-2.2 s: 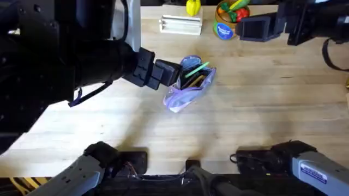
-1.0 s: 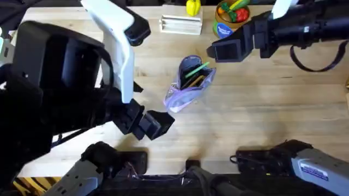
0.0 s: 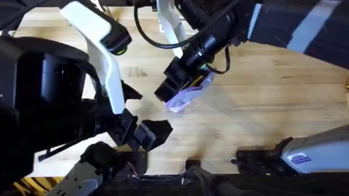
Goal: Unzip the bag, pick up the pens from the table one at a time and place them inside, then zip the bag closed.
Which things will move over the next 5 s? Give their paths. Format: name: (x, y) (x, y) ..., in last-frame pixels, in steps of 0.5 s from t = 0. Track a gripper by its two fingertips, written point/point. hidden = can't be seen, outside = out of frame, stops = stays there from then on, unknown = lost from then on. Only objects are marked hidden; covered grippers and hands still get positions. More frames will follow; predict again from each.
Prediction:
robot's left gripper: (143, 96)/(168, 119) (143, 96)/(168, 119) (143, 96)/(168, 119) (143, 96)/(168, 118) (143, 96)/(168, 118) (143, 96)/(168, 118) (143, 96)/(168, 118) (143, 96)/(168, 118) (135, 88)/(161, 107) (145, 81)/(166, 103) (151, 77)/(170, 99)
robot's right gripper: (158, 95)/(171, 78) (172, 104)/(181, 85) (168, 104)/(179, 86) (171, 98)/(175, 93) (171, 97)/(174, 94) (171, 95)/(173, 93) (171, 94)/(173, 92) (170, 89)/(170, 89) (171, 73)/(171, 73) stops

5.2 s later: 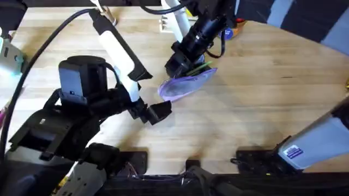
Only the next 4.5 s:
robot's left gripper: (153, 77)/(170, 99) (165, 74)/(177, 95) (173, 84)/(173, 84) (173, 83)/(173, 83) (173, 83)/(173, 83) (173, 84)/(173, 84) (173, 85)/(173, 85) (173, 86)/(173, 86) (168, 77)/(179, 98) (158, 58)/(174, 82)
robot's right gripper: (171, 74)/(171, 74) (171, 74)/(171, 74) (171, 74)/(171, 74) (184, 63)/(185, 63) (203, 46)/(203, 46) (214, 51)/(214, 51) (207, 59)/(208, 59) (208, 27)/(228, 31) outside outside

